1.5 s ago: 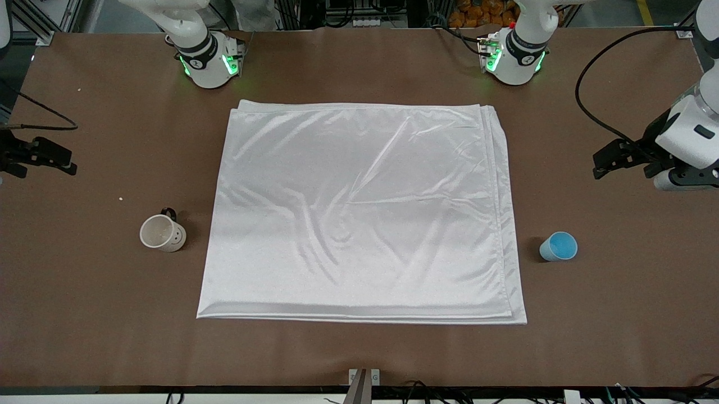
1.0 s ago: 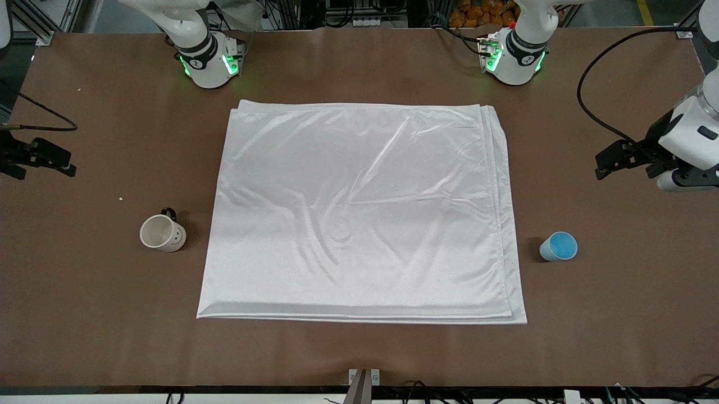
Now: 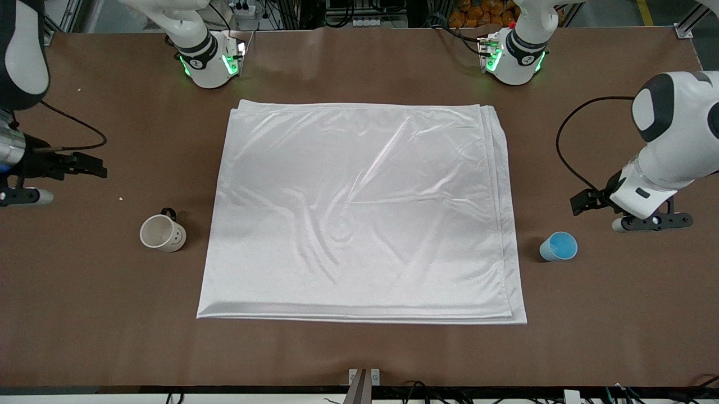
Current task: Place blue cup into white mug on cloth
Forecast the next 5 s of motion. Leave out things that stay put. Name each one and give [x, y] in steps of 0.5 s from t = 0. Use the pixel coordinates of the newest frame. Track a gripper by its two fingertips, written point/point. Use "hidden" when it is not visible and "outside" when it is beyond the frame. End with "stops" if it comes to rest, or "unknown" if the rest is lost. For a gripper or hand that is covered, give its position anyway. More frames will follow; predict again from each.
white mug: [163, 231] [163, 231] [163, 231] [163, 231] [162, 235] [161, 239] [160, 242] [159, 247] [156, 255] [207, 251] [267, 241]
robot's left gripper: [575, 213]/[613, 210] [575, 223]/[608, 219] [558, 226]/[590, 222] [549, 227]/[579, 223] [544, 231]/[573, 227] [542, 233]/[567, 230] [543, 233]/[568, 230] [543, 234]/[568, 231] [543, 236]/[572, 233] [545, 240]/[573, 237] [549, 244]/[576, 241]
robot's right gripper: [64, 175]/[104, 173] [98, 183]/[132, 182] [128, 196]/[157, 195] [139, 210]/[167, 209] [146, 217]/[174, 216] [147, 221]/[175, 220] [159, 221]/[168, 220] [157, 225]/[163, 225] [157, 231]/[163, 230] [204, 228]/[211, 228] [266, 218]/[272, 218]

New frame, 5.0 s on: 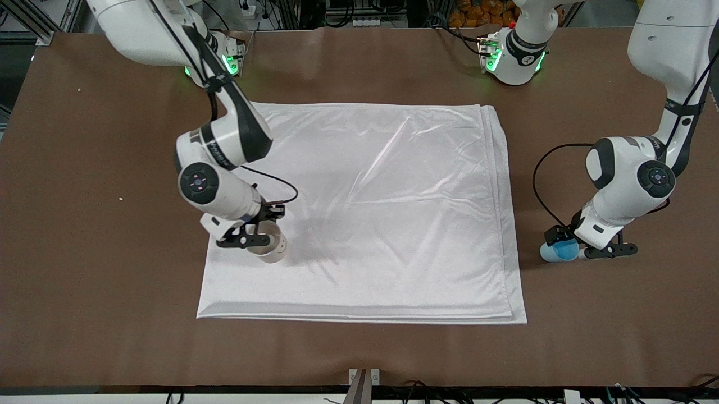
white mug: [267, 241] [296, 233] [324, 224] [339, 221] [343, 220] [348, 220] stops
blue cup: [559, 249] [559, 250] [559, 250] [555, 249] [550, 247] [545, 244] [527, 238] [490, 223] [442, 207] [394, 195] [365, 209]
robot's left gripper: [549, 244]/[576, 241] [555, 250]/[583, 247] [558, 250]/[581, 247] [560, 248]/[570, 247] [566, 249]/[567, 249] [560, 246]/[561, 246] [543, 241]/[544, 241] [504, 223]/[505, 223] [447, 200]/[448, 199] [406, 191]/[407, 191] [377, 205]/[378, 205]
robot's right gripper: [266, 218]/[272, 218] [313, 201]/[319, 201] [330, 201]/[336, 201] [339, 199]/[345, 199] [343, 199]/[349, 199] [348, 197]/[354, 198] [340, 197]/[365, 198] [340, 196]/[369, 196] [318, 203]/[350, 205] [249, 224]/[283, 222] [177, 237]/[209, 238]

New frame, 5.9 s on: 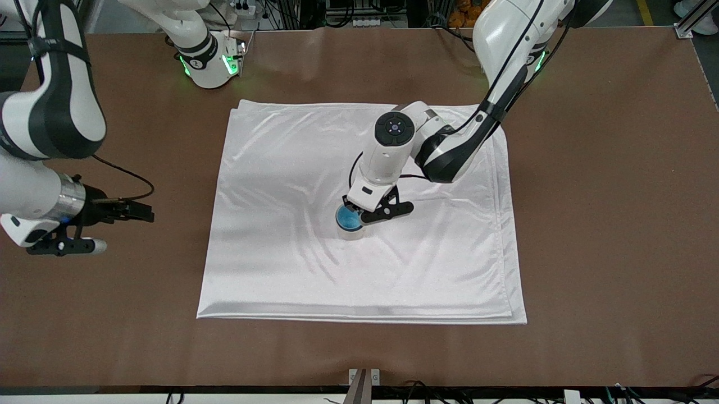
robot's left gripper: [359, 211]/[368, 209] [352, 212]/[384, 204] [418, 186]/[457, 175] [501, 168]/[544, 159] [552, 160]/[597, 155] [556, 160]/[601, 155] [570, 165]/[612, 158] [583, 167]/[626, 162] [591, 167]/[634, 163] stops
robot's right gripper: [114, 219]/[150, 217] [76, 180]/[120, 178] [39, 148]/[88, 147] [45, 150]/[92, 148] [56, 152]/[101, 149] [48, 151]/[93, 150] [33, 150]/[78, 149] stops

